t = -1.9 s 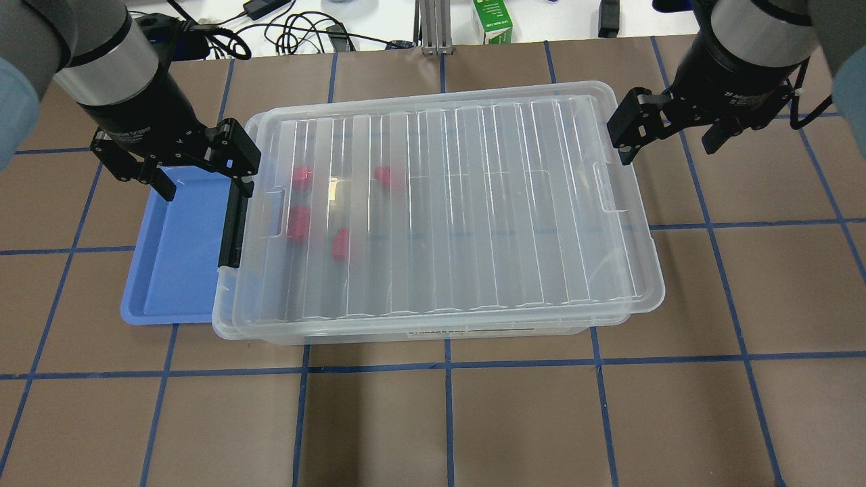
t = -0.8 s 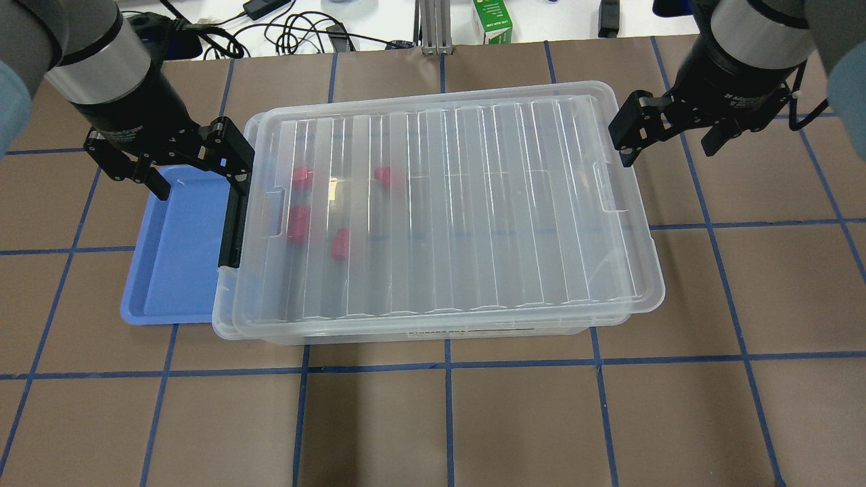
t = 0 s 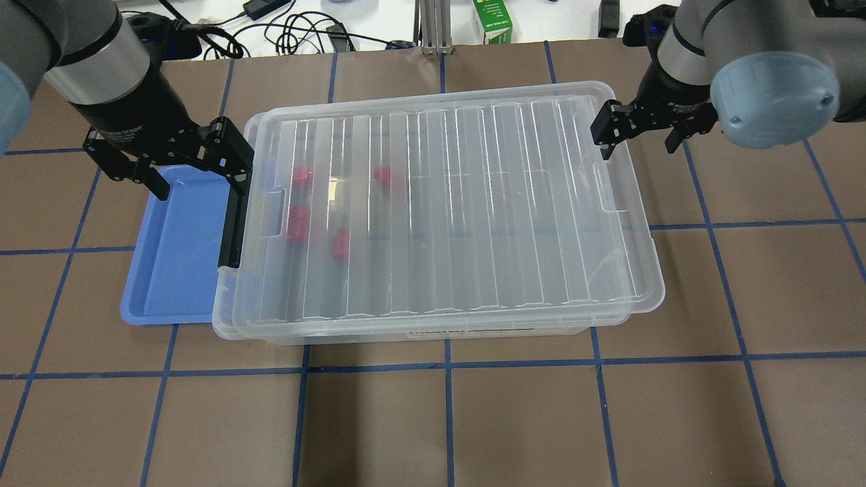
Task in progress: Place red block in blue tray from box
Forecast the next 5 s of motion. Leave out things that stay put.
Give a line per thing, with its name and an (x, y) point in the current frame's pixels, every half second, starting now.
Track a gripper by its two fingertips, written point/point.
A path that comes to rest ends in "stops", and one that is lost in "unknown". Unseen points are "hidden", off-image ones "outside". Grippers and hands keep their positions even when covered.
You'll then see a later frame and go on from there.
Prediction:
clear plastic box lid: (442, 206) (442, 206) (460, 205) (479, 204) (495, 203) (548, 202) (570, 201) stops
robot's left gripper: (168, 193)/(240, 189) (168, 193)/(240, 189) (168, 193)/(240, 189) (168, 193)/(240, 189) (167, 193)/(240, 189) (168, 193)/(240, 189) (171, 187)/(243, 183) (194, 185)/(262, 179) (234, 198)/(294, 192) (266, 211)/(313, 208) (282, 219)/(326, 216)
robot's right gripper: (608, 153)/(667, 148) (610, 170)/(666, 166) (624, 167)/(680, 163) (654, 164)/(710, 160) (685, 164)/(741, 159) (727, 165)/(784, 163) (751, 167)/(810, 167) (753, 166)/(812, 167) (766, 140)/(829, 139) (800, 108)/outside (802, 110)/outside

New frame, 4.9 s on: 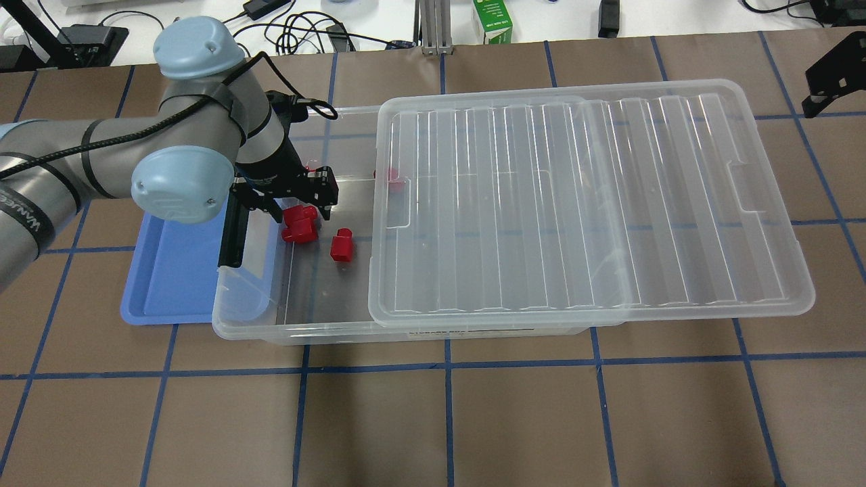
small red block: (342, 245) (342, 245) (342, 245) (342, 245) (341, 243) (334, 230) (327, 216) (293, 187) (215, 175) (140, 184) (155, 201)
robot's left gripper: (280, 217)/(324, 214) (296, 231)/(338, 228) (306, 236)/(346, 233) (317, 248)/(355, 245) (324, 254)/(361, 250) (336, 254)/(353, 252) (325, 235)/(343, 234) (297, 199)/(317, 197) (203, 171)/(225, 169) (125, 197)/(144, 197) (150, 222)/(167, 221)
robot's right gripper: (807, 110)/outside (701, 114)/(777, 107) (624, 131)/(698, 122) (620, 129)/(695, 125) stops

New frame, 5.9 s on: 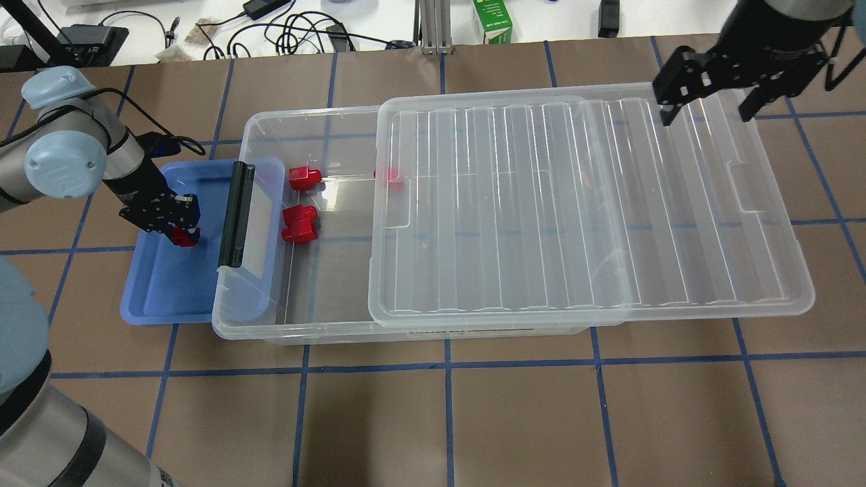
clear plastic box lid: (575, 200) (575, 200) (575, 200) (573, 200) (565, 201) (545, 202) (499, 205) (454, 207) (435, 207) stops
robot's left gripper: (177, 242)/(193, 241) (177, 240)/(199, 237) (150, 214)/(195, 212) (97, 167)/(152, 166) (109, 146)/(178, 145) (158, 171)/(229, 168) (178, 193)/(250, 191) stops
robot's right gripper: (668, 119)/(741, 116) (764, 134)/(829, 129) (788, 152)/(849, 148) (782, 171)/(841, 169) (767, 190)/(824, 190) (746, 186)/(802, 185) (698, 182)/(754, 179) (647, 180)/(703, 175) (629, 182)/(684, 175) (636, 153)/(692, 145) (664, 117)/(734, 107)

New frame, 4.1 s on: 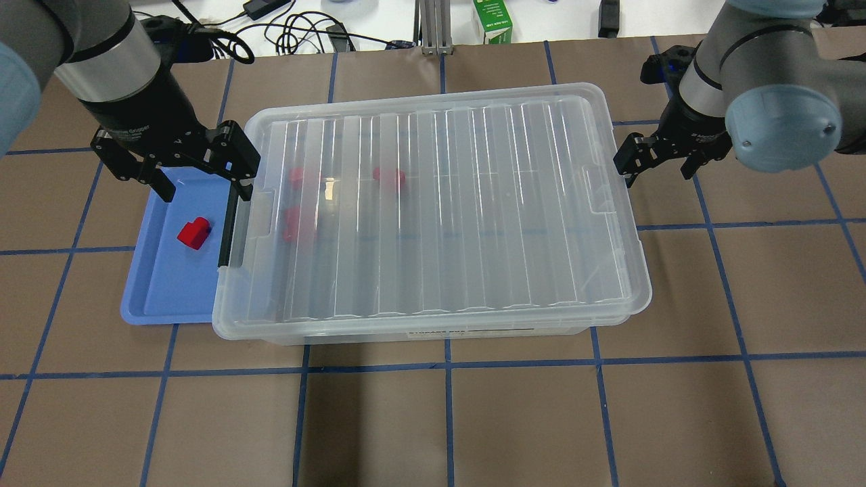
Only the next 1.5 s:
robot's right gripper: (627, 181)/(682, 173) (642, 138)/(700, 129) (661, 117)/(732, 108) (599, 127)/(672, 118)

